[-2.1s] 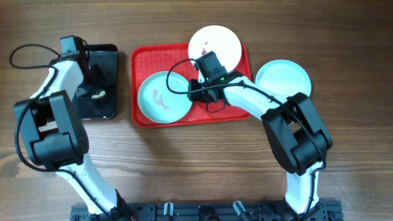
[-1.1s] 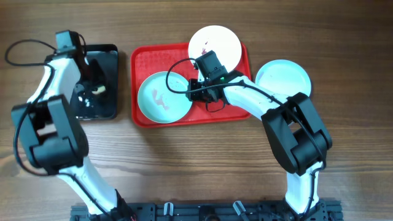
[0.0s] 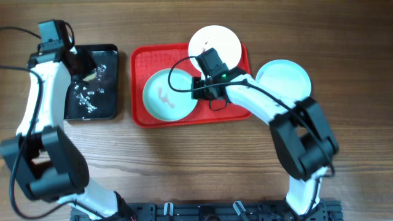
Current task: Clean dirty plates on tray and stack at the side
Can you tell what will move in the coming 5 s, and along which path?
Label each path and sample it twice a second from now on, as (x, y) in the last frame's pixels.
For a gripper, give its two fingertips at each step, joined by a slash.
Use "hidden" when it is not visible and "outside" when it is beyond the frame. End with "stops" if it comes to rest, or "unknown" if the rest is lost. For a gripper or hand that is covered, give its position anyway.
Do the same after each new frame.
light green plate: (170, 95) (185, 71) (208, 67) (205, 73) (201, 80) (208, 84) (237, 84) (265, 85) (282, 84) stops
yellow-green sponge: (89, 76) (109, 74) (128, 74) stops
robot's left gripper: (85, 67)/(85, 67) (109, 65)/(109, 65) (129, 64)/(129, 64) stops
robot's right gripper: (198, 91)/(198, 91) (211, 65)/(212, 65) (229, 64)/(229, 64) (219, 72)/(220, 72) (218, 73)/(218, 73) (220, 81)/(221, 81) (295, 65)/(295, 66) (310, 90)/(310, 90) (295, 80)/(311, 93) (251, 49)/(267, 57) (233, 62)/(242, 68)

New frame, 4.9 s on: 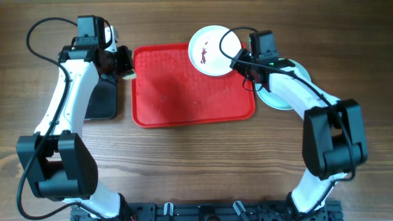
white plate: (215, 50) (205, 66) (197, 77) (195, 80) (195, 80) (182, 85) (177, 89) stops
yellow-green sponge: (128, 74) (129, 75) (129, 75) (132, 75) (137, 76) (139, 78) (157, 89) (168, 97) (171, 97) (173, 98) (176, 100)
robot's left gripper: (129, 65)/(129, 65) (129, 65)/(129, 65) (129, 66)/(129, 65) (133, 66)/(133, 66) (137, 67)/(138, 66) (141, 69)/(141, 69) (162, 83)/(162, 83) (170, 95)/(170, 95) (177, 94)/(177, 94) (164, 91)/(164, 91) (180, 97)/(180, 97)
robot's right gripper: (233, 60)/(244, 67) (230, 71)/(232, 72) (217, 88)/(221, 89) (210, 72)/(226, 69) (218, 75)/(220, 74) (207, 90)/(208, 90) (202, 94)/(202, 94) stops

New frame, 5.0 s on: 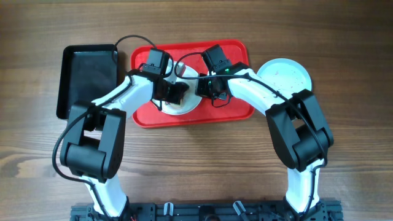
yellow-green sponge: (176, 100) (172, 99) (169, 99) (166, 98) (164, 101) (170, 98) (175, 104) (167, 101) (161, 99) (159, 96) (168, 118)
robot's left gripper: (180, 97)/(180, 97) (168, 99)/(169, 99) (176, 98)/(176, 98) (163, 93)/(163, 93) (167, 95)/(168, 95) (169, 89)/(169, 89) (184, 107)/(184, 107) (170, 99)/(171, 99) (157, 96)/(157, 96) (163, 92)/(163, 92) (171, 118)/(171, 118)

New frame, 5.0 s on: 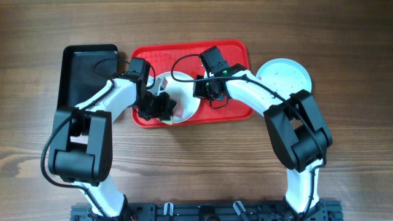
yellow-green sponge: (168, 118) (158, 106) (156, 104) (156, 104) (155, 106) (158, 110) (164, 111) (162, 103) (158, 102) (162, 108) (167, 108)
robot's left gripper: (171, 118)/(171, 118) (157, 95)/(157, 95) (156, 102)/(156, 102) (161, 102)/(162, 102) (153, 107)/(153, 107) (167, 93)/(167, 93) (166, 108)/(166, 108) (175, 91)/(175, 91) (152, 101)/(152, 101) (172, 106)/(172, 106) (166, 105)/(166, 105)

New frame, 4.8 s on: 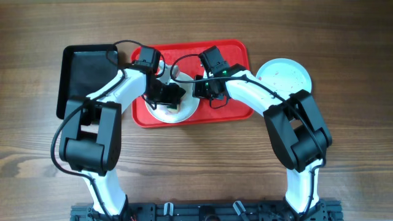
white plate: (173, 97) (172, 97) (172, 96) (172, 95) (173, 95) (173, 95) (173, 94) (175, 92) (185, 87) (198, 79) (205, 75)
yellow-green sponge: (173, 107) (157, 109) (163, 102) (177, 90) (164, 100) (166, 106) (177, 100) (167, 88) (152, 86) (144, 86) (146, 87)
robot's left gripper: (178, 103)/(178, 103) (155, 106)/(155, 106) (179, 108)/(179, 108) (179, 85)/(179, 85) (152, 97)/(152, 97) (170, 107)/(171, 107) (185, 91)/(186, 91) (163, 82)/(163, 82) (138, 71)/(138, 71) (144, 79)/(144, 79) (145, 79)/(146, 79)
robot's right gripper: (197, 93)/(198, 93) (197, 93)/(197, 93) (197, 93)/(197, 93) (198, 93)/(198, 93) (198, 92)/(198, 92) (199, 92)/(199, 92) (199, 92)/(199, 92) (198, 92)/(199, 92) (200, 92)/(200, 92) (231, 73)/(232, 73) (232, 70)/(233, 70)

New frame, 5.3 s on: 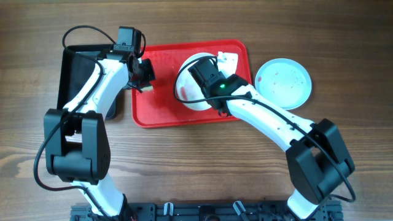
white plate: (200, 82) (189, 91) (188, 90) (186, 81) (187, 79) stops
yellow-green sponge: (146, 87) (146, 87) (146, 87) (153, 88) (172, 87) (178, 77) (179, 81) (180, 79) (172, 85) (188, 87) (174, 78)
robot's left gripper: (145, 79)/(146, 79) (145, 79)/(146, 79) (146, 79)/(146, 79) (153, 79)/(153, 79) (176, 81)/(176, 81) (175, 68)/(175, 68) (174, 80)/(174, 80) (184, 71)/(184, 71) (170, 83)/(170, 83) (196, 92)/(196, 92) (172, 74)/(172, 74)
robot's right gripper: (226, 83)/(226, 83) (208, 86)/(218, 88) (209, 80)/(213, 80) (213, 83)/(213, 83) stops

